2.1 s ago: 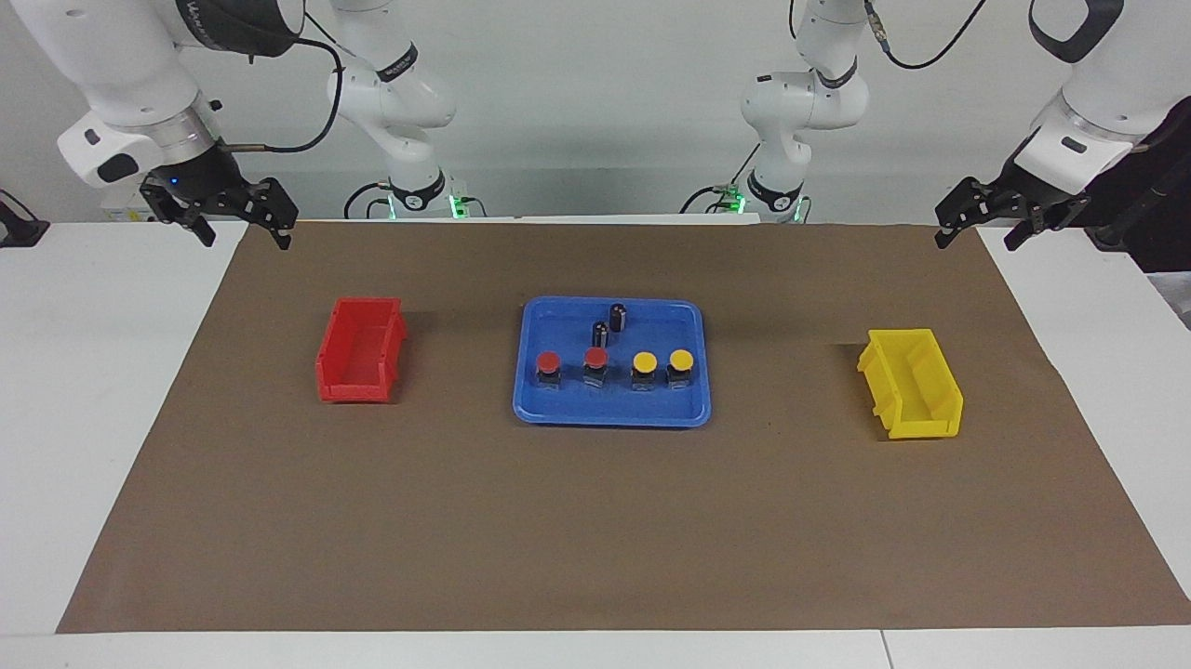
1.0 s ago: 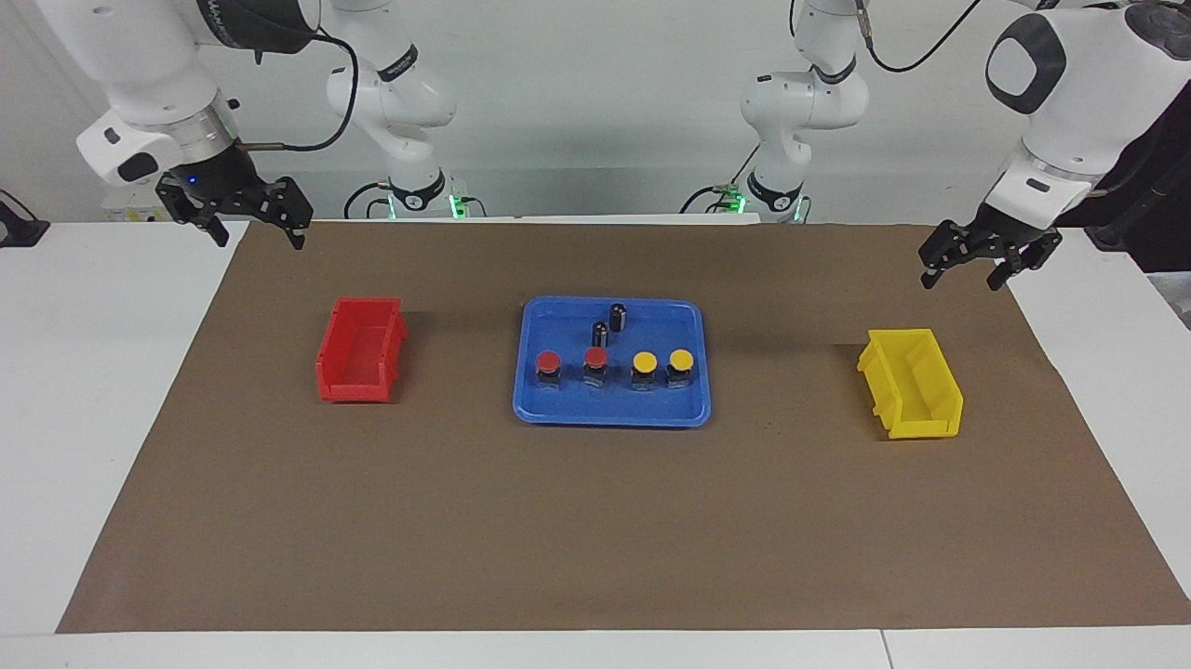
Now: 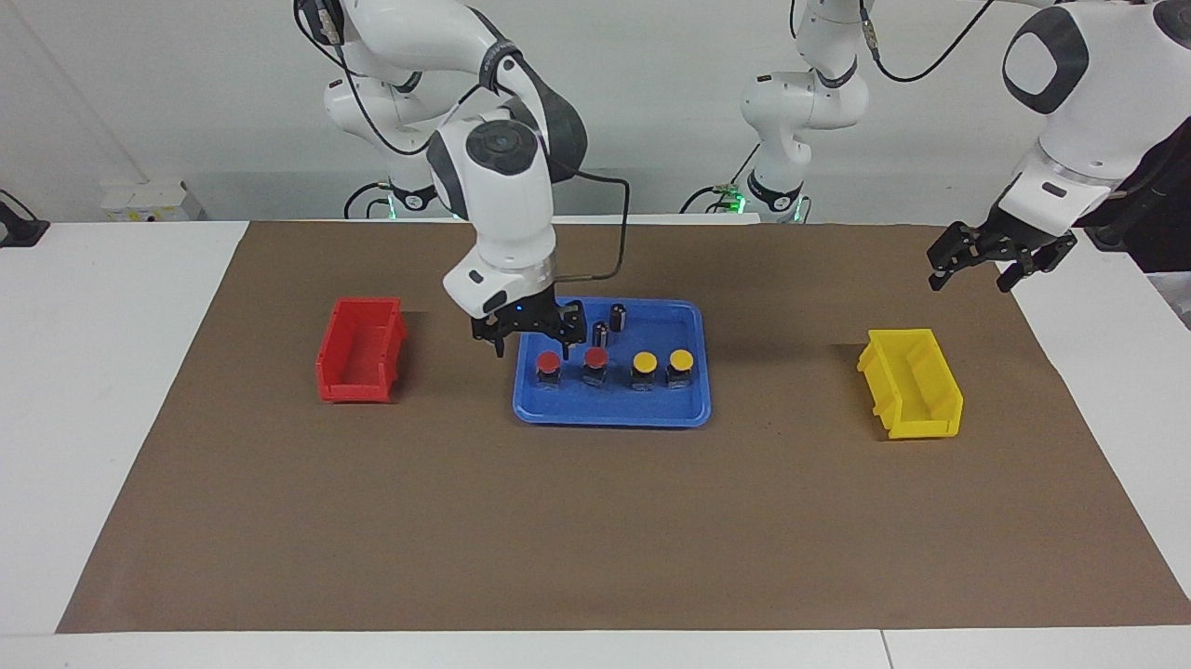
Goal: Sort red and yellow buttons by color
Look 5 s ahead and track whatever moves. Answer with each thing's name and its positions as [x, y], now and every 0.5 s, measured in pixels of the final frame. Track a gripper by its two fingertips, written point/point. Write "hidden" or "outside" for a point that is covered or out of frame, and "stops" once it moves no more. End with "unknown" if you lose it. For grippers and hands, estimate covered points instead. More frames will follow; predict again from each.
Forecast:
red push button: [547, 370] [547, 370] [547, 370] [525, 366] [459, 354] [345, 334] [351, 333] [365, 336] stops
yellow push button: [681, 368] [681, 368] [681, 368] [681, 368] [681, 368] [681, 368] [681, 368] [681, 368] [685, 366] [751, 352] [902, 346]
robot's left gripper: [939, 286]/[1003, 287] [937, 286]/[1001, 287] [934, 285]/[996, 286] [934, 303]/[991, 302] [737, 362]/[782, 358] [676, 366]/[715, 362] [670, 365]/[709, 362] [667, 365]/[704, 361] [672, 367]/[693, 365] [735, 347]/[758, 343] [928, 329]/[952, 329]
robot's right gripper: [501, 354]/[561, 356] [521, 370]/[572, 373] [522, 364]/[562, 366] [533, 369]/[555, 370] [406, 342]/[432, 343] [321, 328]/[345, 327] [337, 332]/[360, 331] [352, 335]/[374, 333] [345, 333]/[376, 330] [360, 328]/[400, 323] [553, 348]/[594, 348]

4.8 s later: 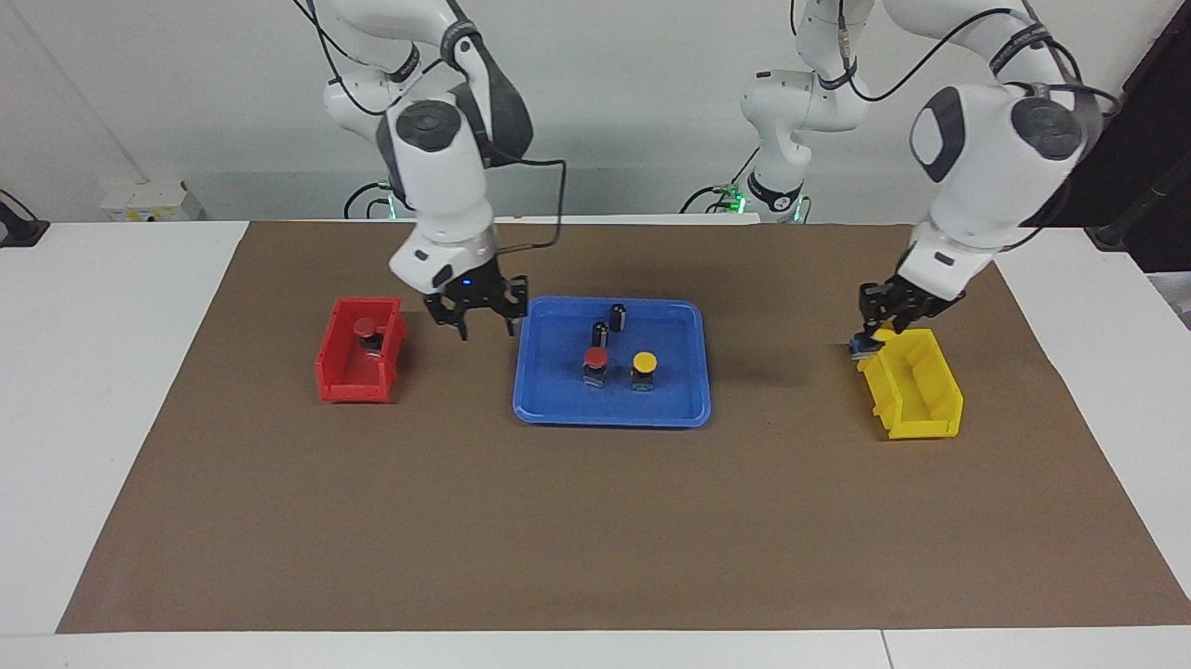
red push button: [595, 366] [595, 366] [591, 366] [530, 367] [428, 365] [339, 365] [345, 363] [353, 362] stops
yellow push button: [871, 342] [932, 350] [912, 366] stops
yellow push button: [644, 370] [644, 370] [644, 370] [644, 370] [644, 370] [644, 370] [644, 370] [646, 371] [653, 370] [750, 363] [927, 371]
robot's left gripper: [865, 333]/[889, 331] [935, 342]/[959, 342] [910, 359]/[932, 359] [904, 360]/[926, 360] [901, 359]/[934, 359] [852, 350]/[903, 344] [655, 353]/[705, 345] [629, 366]/[676, 358] [639, 373]/[659, 369] [723, 358]/[747, 353] [927, 365]/[952, 362]
robot's right gripper: [462, 337]/[506, 333] [583, 364]/[621, 365] [576, 367]/[613, 369] [581, 366]/[603, 367] [398, 364]/[425, 364] [306, 371]/[332, 368] [331, 362]/[356, 360] [340, 364]/[364, 362] [346, 366]/[369, 364] [333, 358]/[367, 354] [303, 338]/[351, 334]

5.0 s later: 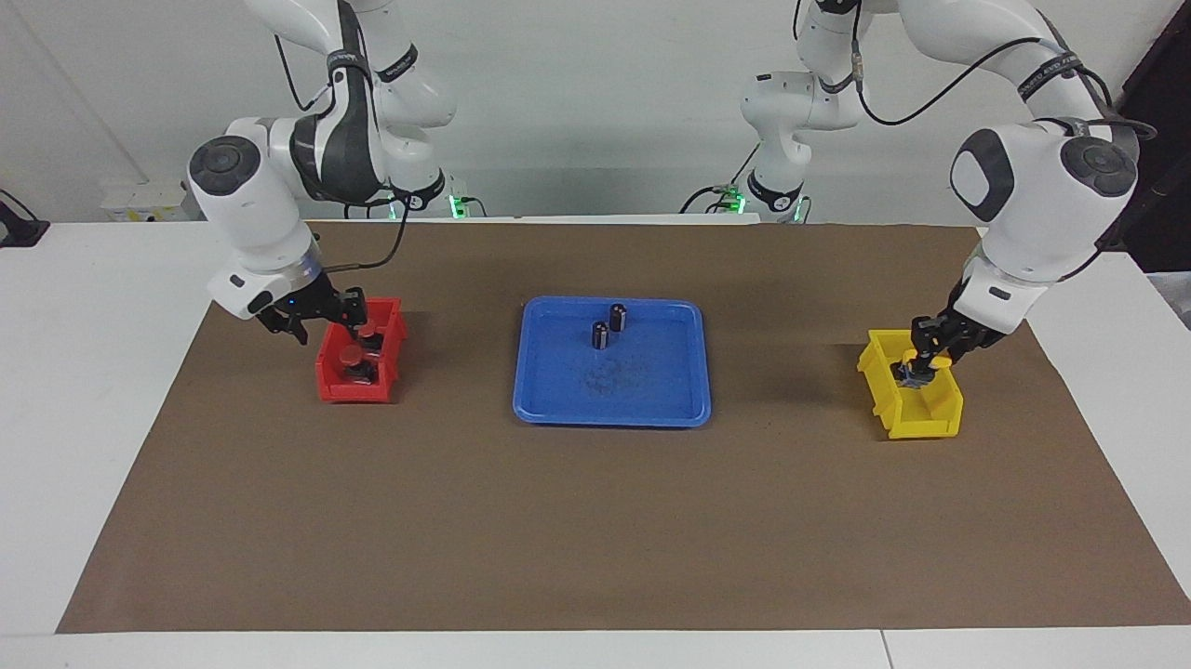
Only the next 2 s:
yellow push button: [927, 370] [932, 385] [927, 397] stops
robot's left gripper: [922, 362]/[947, 360] [942, 379]/[966, 376] [926, 390]/[949, 387] [917, 400]/[939, 397] [921, 399]/[952, 395]
robot's right gripper: [307, 341]/[353, 337] [249, 281]/[316, 278] [206, 245]/[276, 246] [194, 247]/[265, 249] [189, 243]/[260, 246]

